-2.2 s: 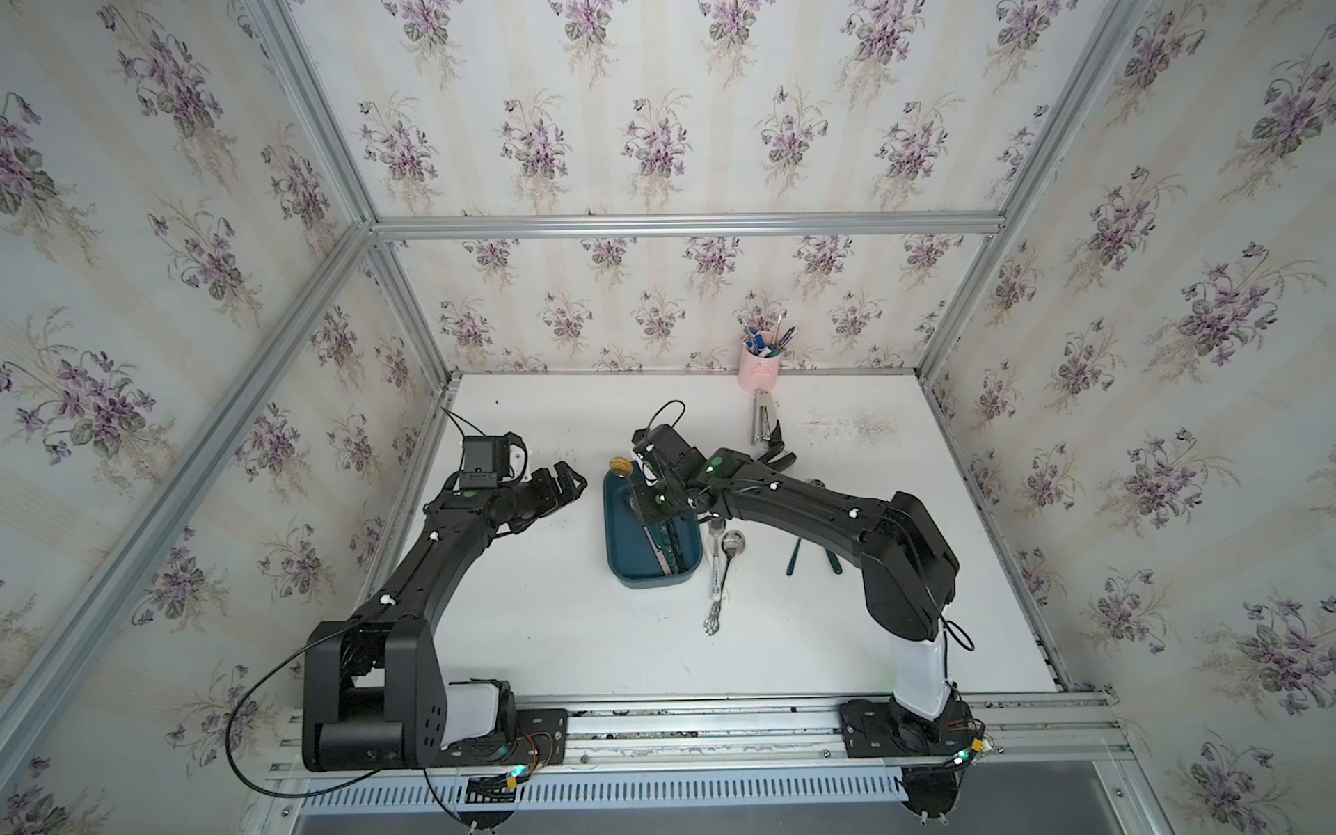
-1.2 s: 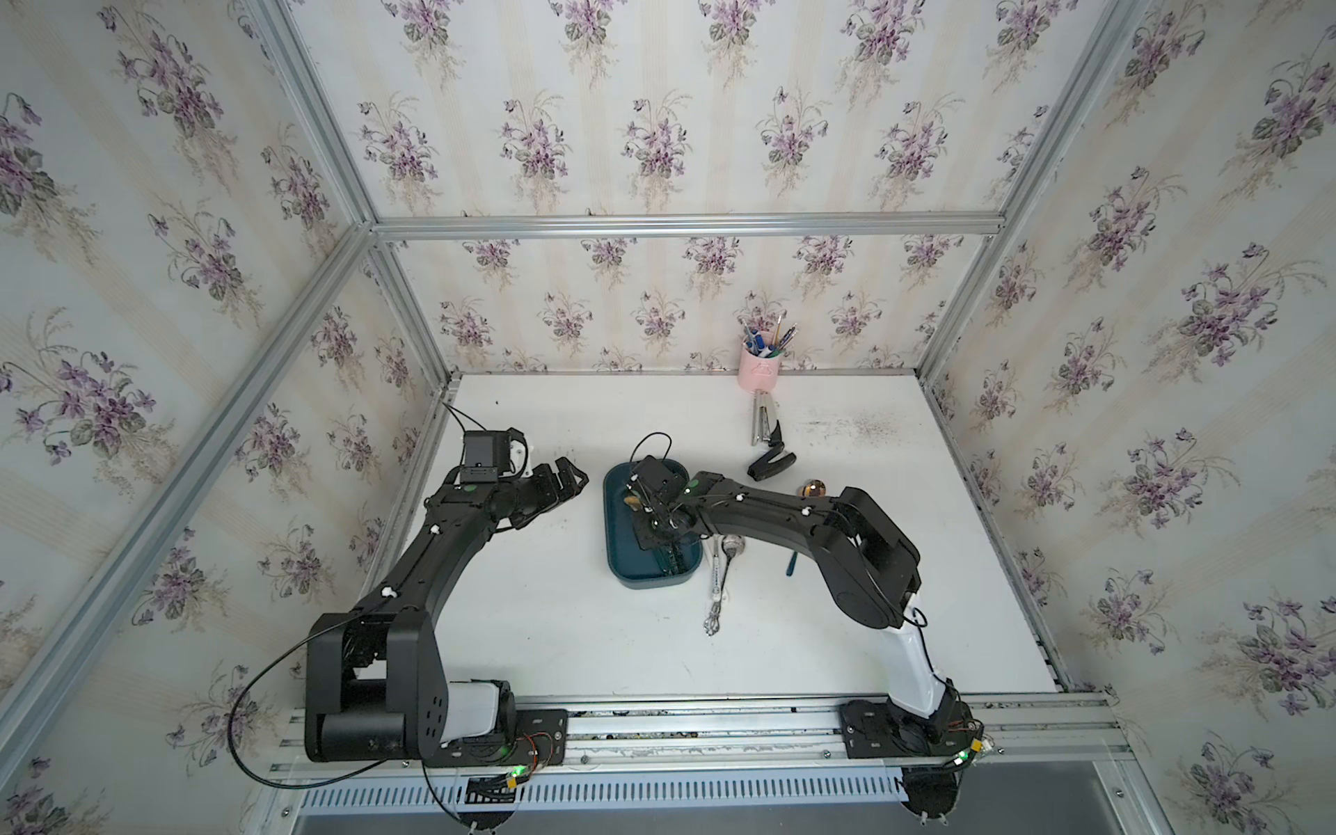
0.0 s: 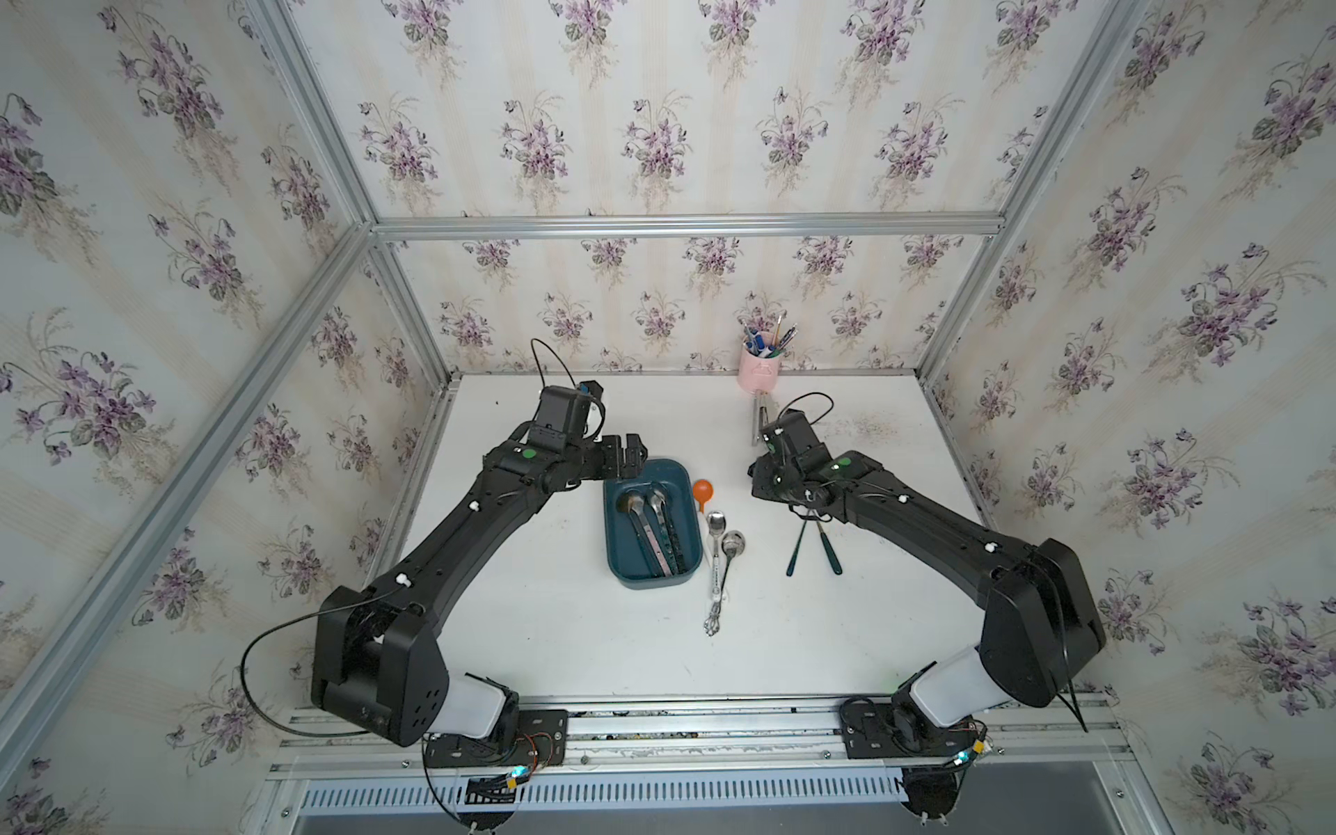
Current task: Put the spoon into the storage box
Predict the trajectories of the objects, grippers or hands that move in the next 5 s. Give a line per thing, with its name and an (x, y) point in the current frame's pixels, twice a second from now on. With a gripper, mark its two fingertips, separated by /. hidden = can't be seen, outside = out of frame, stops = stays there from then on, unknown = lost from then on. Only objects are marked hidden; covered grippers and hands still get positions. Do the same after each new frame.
copper spoon with thin teal handle: (802, 528) (802, 528) (802, 528) (802, 529) (805, 530) (804, 515) (758, 483) (685, 483) (661, 506) (661, 523) (662, 529)
robot's left gripper: (595, 455)/(645, 453) (606, 458)/(656, 460) (598, 461)/(649, 464) (598, 463)/(649, 465) (599, 465)/(649, 468) (598, 466)/(649, 468) (563, 487)/(611, 476) (537, 498)/(585, 482) stops
robot's right gripper: (758, 479)/(772, 481) (801, 522)/(812, 526) (798, 518)/(809, 522) (803, 512)/(807, 514) (806, 520)/(807, 520) (814, 494)/(815, 494) (763, 452)/(765, 452) (670, 462)/(671, 462) (651, 497)/(652, 496) (654, 509)/(655, 509) (650, 514)/(653, 514)

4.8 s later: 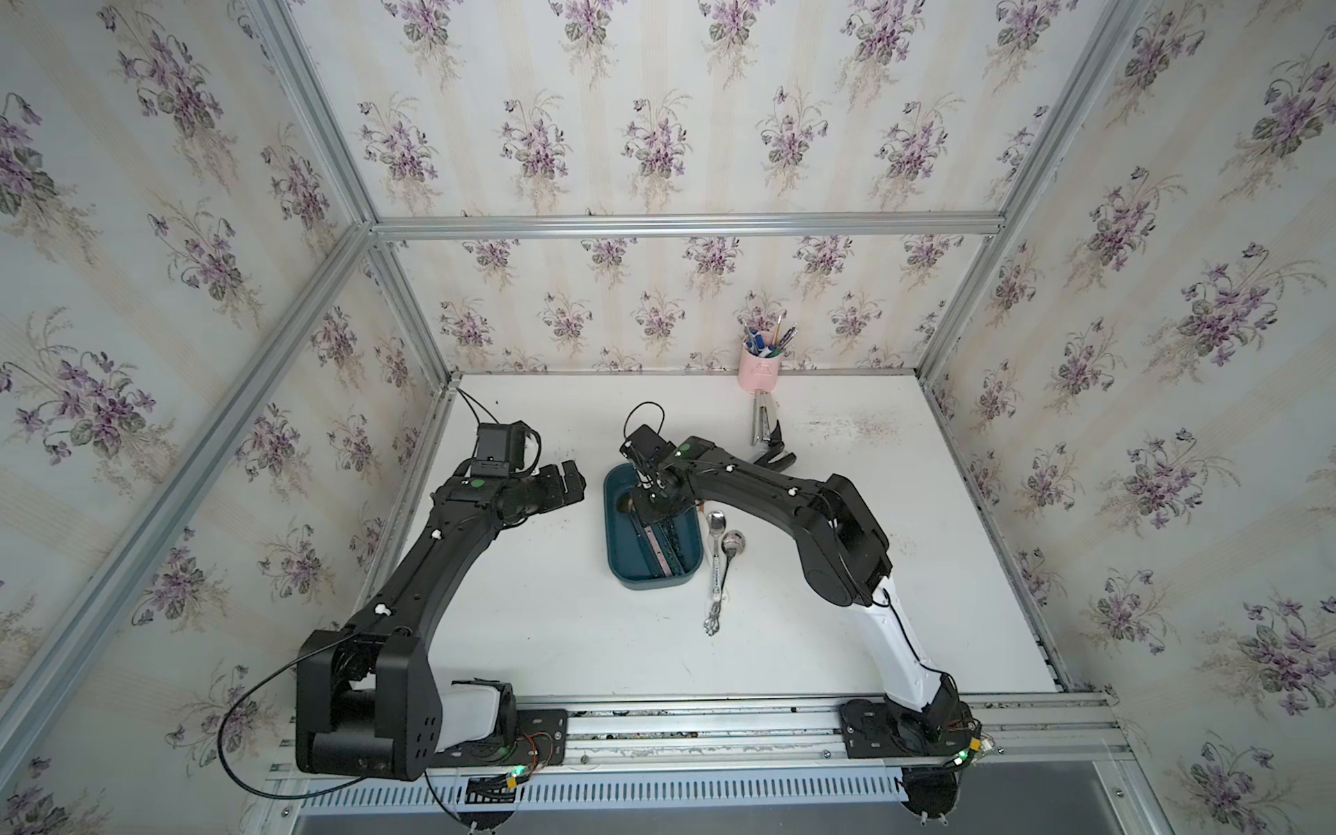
gold spoon with green handle: hidden hidden hidden (822, 541) (822, 541) (822, 541) (822, 541) (819, 519) (775, 465) (681, 491) (658, 519)
robot's left gripper: (536, 499)/(583, 482) (537, 498)/(584, 482) (546, 492)/(593, 477) (564, 487)/(612, 477) (566, 484)/(615, 476) (567, 485)/(616, 476) (568, 485)/(616, 477) (566, 483)/(615, 475) (549, 494)/(598, 481) (535, 510)/(583, 492) (534, 511)/(581, 493)
robot's right gripper: (651, 513)/(653, 513) (650, 516)/(657, 514) (657, 489)/(665, 486) (777, 502)/(787, 500) (816, 529)/(828, 527) (819, 544)/(831, 543) (822, 551)/(829, 550) (822, 538)/(827, 538) (780, 465)/(785, 464) (677, 498)/(682, 496) (657, 530)/(662, 529)

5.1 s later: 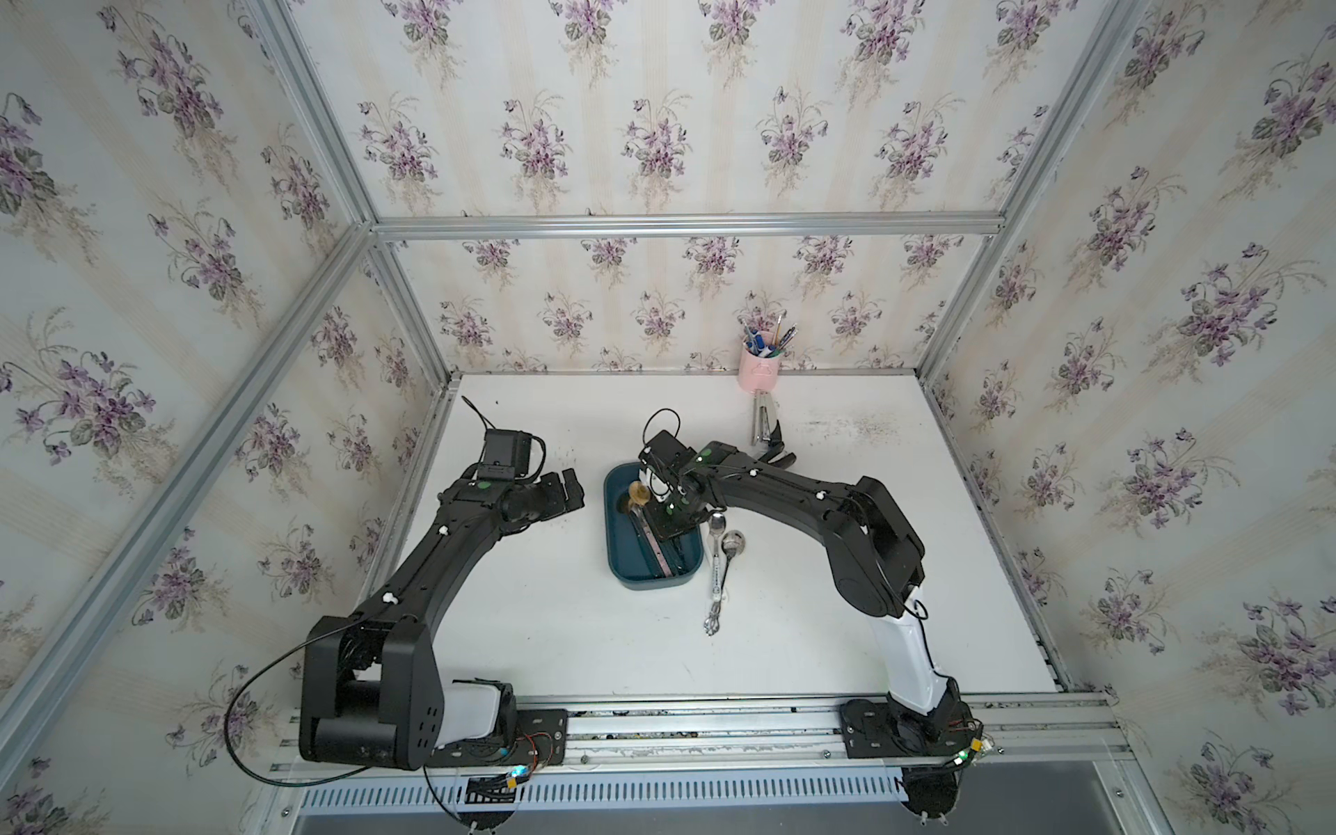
robot's left gripper: (534, 511)/(581, 492) (534, 511)/(581, 492) (535, 509)/(583, 491) (560, 496)/(608, 487) stops
robot's right gripper: (658, 534)/(663, 532) (658, 539)/(666, 536) (650, 514)/(665, 508) (671, 509)/(705, 498) (712, 518)/(765, 517) (728, 559)/(771, 565) (720, 562)/(757, 568) (725, 562)/(758, 567) (730, 561)/(759, 563) (727, 553)/(744, 554) (728, 551)/(736, 551)

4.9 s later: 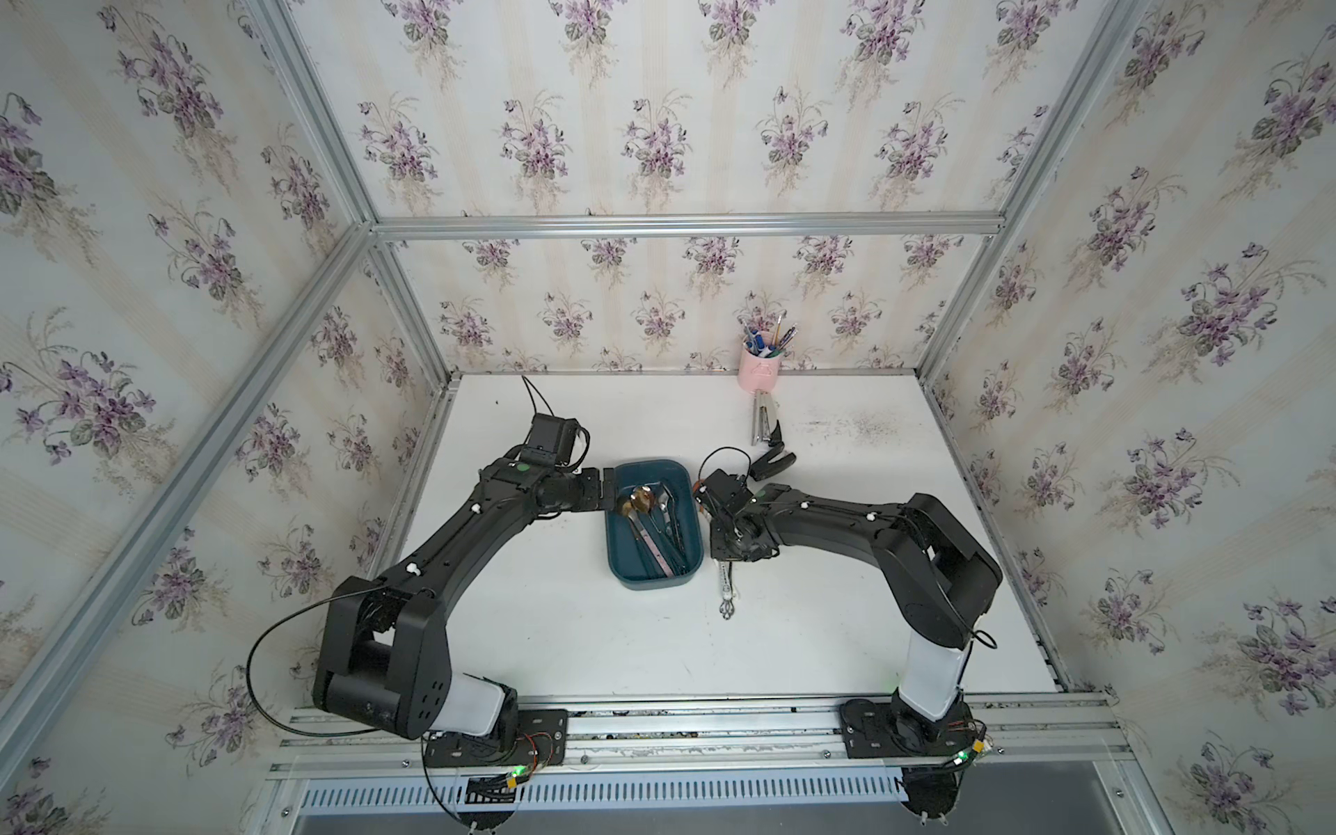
ornate silver spoon: (731, 568) (729, 564) (735, 559) (701, 531) (668, 503) (668, 522) (666, 524) (655, 528) stops
robot's left gripper: (567, 496)/(617, 492) (567, 497)/(617, 492) (569, 495)/(619, 491) (567, 490)/(617, 486) (527, 501)/(578, 488) (521, 504)/(572, 489) (523, 507)/(573, 491) (525, 508)/(576, 492) (555, 499)/(606, 491) (571, 499)/(622, 497) (572, 497)/(623, 496)
robot's right gripper: (727, 550)/(736, 551) (727, 550)/(729, 550) (732, 546)/(733, 546) (718, 506)/(720, 505) (668, 490)/(669, 489) (663, 512)/(664, 511) (666, 517)/(673, 515) (648, 513)/(668, 506) (687, 493)/(708, 488) (720, 557)/(740, 556) (717, 558)/(736, 557)

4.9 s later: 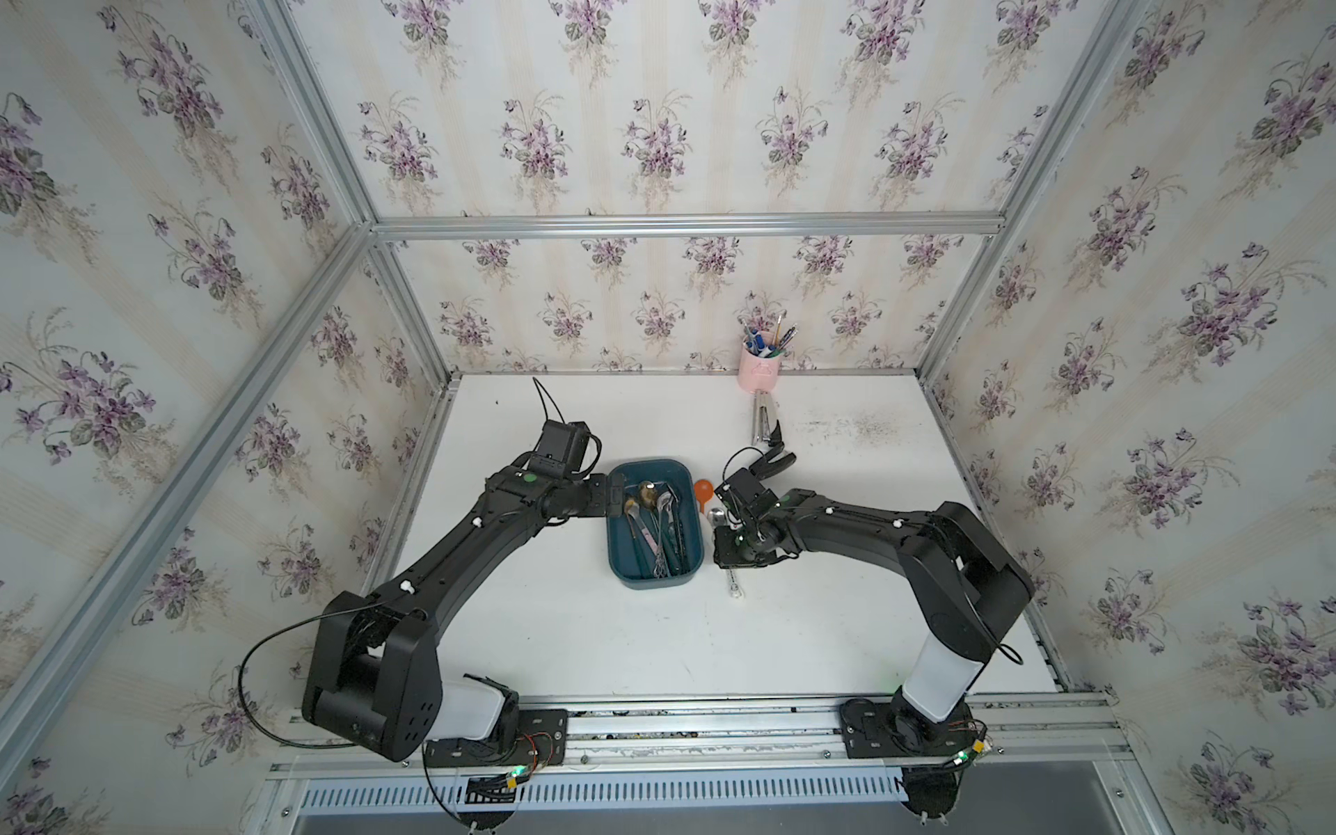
steel spoon with white handle: (726, 553) (727, 553) (729, 551) (737, 549) (740, 534) (726, 507) (689, 498) (663, 518) (659, 526) stops
robot's left gripper: (572, 497)/(623, 496) (572, 496)/(623, 494) (572, 494)/(624, 493) (576, 495)/(627, 493) (577, 493)/(628, 491) (566, 500)/(615, 490) (554, 520)/(597, 500) (557, 527)/(598, 505) (558, 527)/(599, 506) (556, 516)/(598, 495) (574, 485)/(622, 478)
robot's right gripper: (716, 558)/(734, 558) (724, 555)/(741, 554) (727, 554)/(740, 553) (738, 553)/(742, 553) (745, 552)/(748, 552) (728, 503)/(732, 502) (680, 496)/(684, 496) (661, 521)/(665, 520) (656, 525)/(661, 524) (651, 526)/(661, 524) (664, 502)/(698, 486)

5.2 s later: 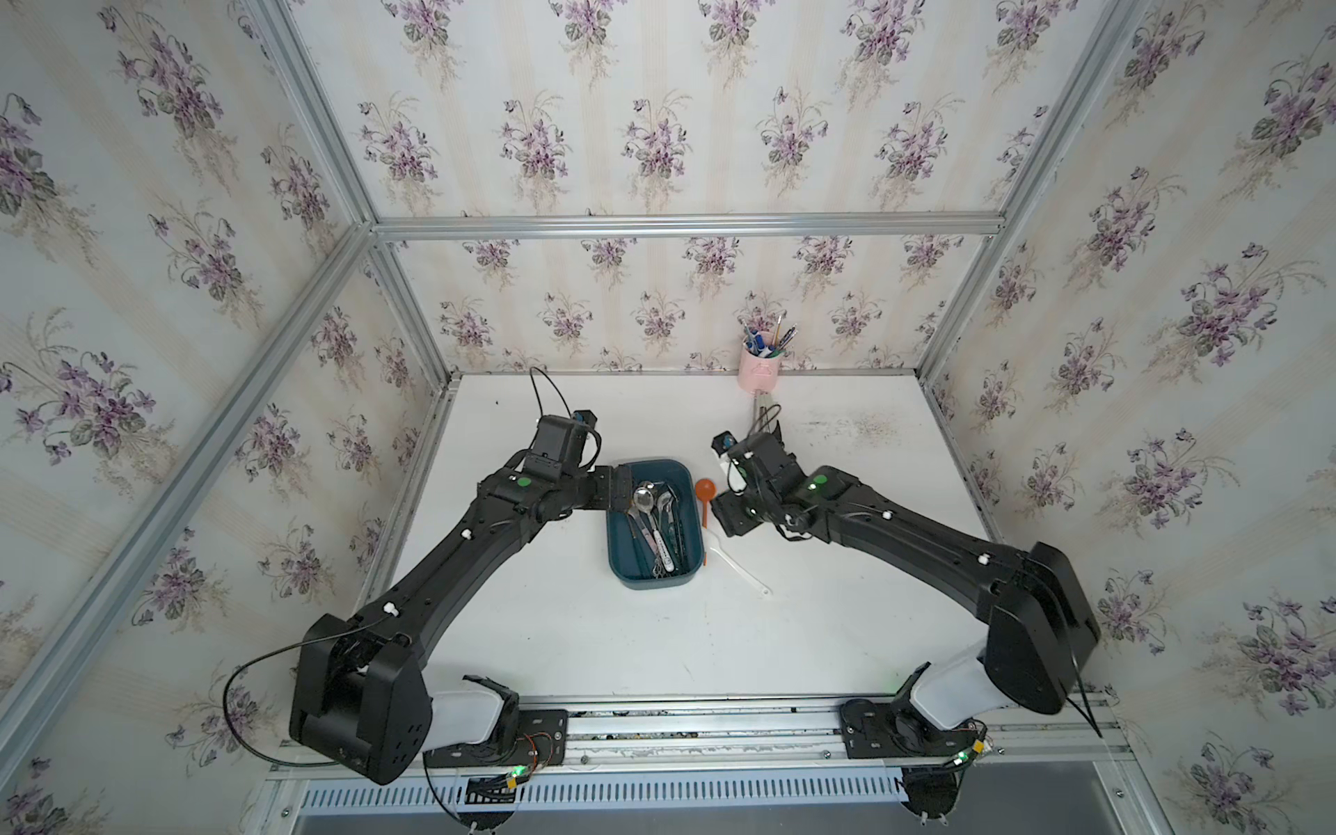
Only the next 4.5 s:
white plastic spoon: (735, 559) (735, 559) (735, 559) (735, 557) (733, 555) (745, 536) (710, 521) (664, 507) (646, 528) (637, 534)
robot's left gripper: (584, 483)/(634, 484) (588, 485)/(640, 489) (578, 493)/(632, 497) (577, 492)/(630, 496) (578, 492)/(631, 496) (583, 487)/(636, 491) (615, 491)/(663, 498) (571, 504)/(620, 499) stops
robot's right gripper: (713, 512)/(745, 492) (727, 554)/(754, 532) (720, 560)/(741, 542) (716, 553)/(731, 541) (722, 551)/(725, 548) (729, 534)/(731, 532) (699, 472)/(701, 471) (654, 493)/(656, 493) (642, 525)/(646, 524) (642, 528)/(648, 527)

